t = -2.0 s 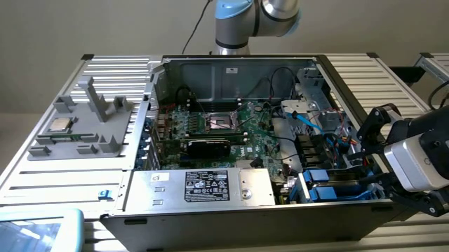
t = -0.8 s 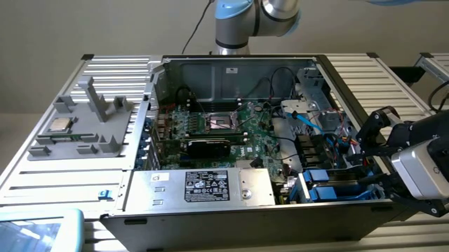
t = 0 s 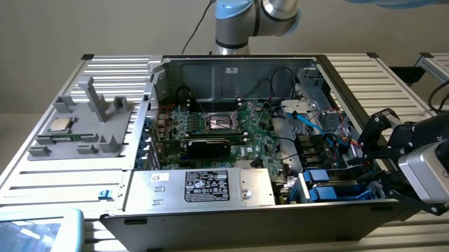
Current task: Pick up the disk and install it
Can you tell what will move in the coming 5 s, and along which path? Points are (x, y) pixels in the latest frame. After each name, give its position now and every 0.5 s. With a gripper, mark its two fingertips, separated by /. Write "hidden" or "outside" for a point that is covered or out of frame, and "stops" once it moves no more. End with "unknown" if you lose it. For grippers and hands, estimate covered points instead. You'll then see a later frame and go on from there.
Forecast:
gripper: (356, 160)/(364, 174) (356, 160)/(365, 175) (355, 160)/(364, 174) (358, 165)/(361, 170) (358, 165)/(361, 169) (361, 162)/(363, 165) (361, 163)/(363, 167) (361, 161)/(364, 165) stops

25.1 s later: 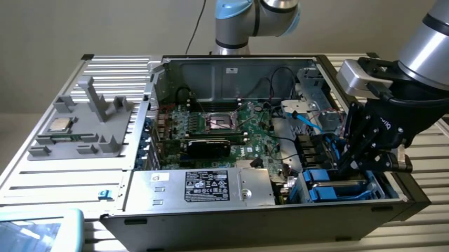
gripper: (346, 166)/(347, 169) (346, 166)/(347, 169) (346, 166)/(347, 169) (346, 161)/(350, 169) (351, 153)/(356, 164) (360, 145)/(367, 156) (366, 134)/(372, 145) (364, 130)/(370, 140) stops

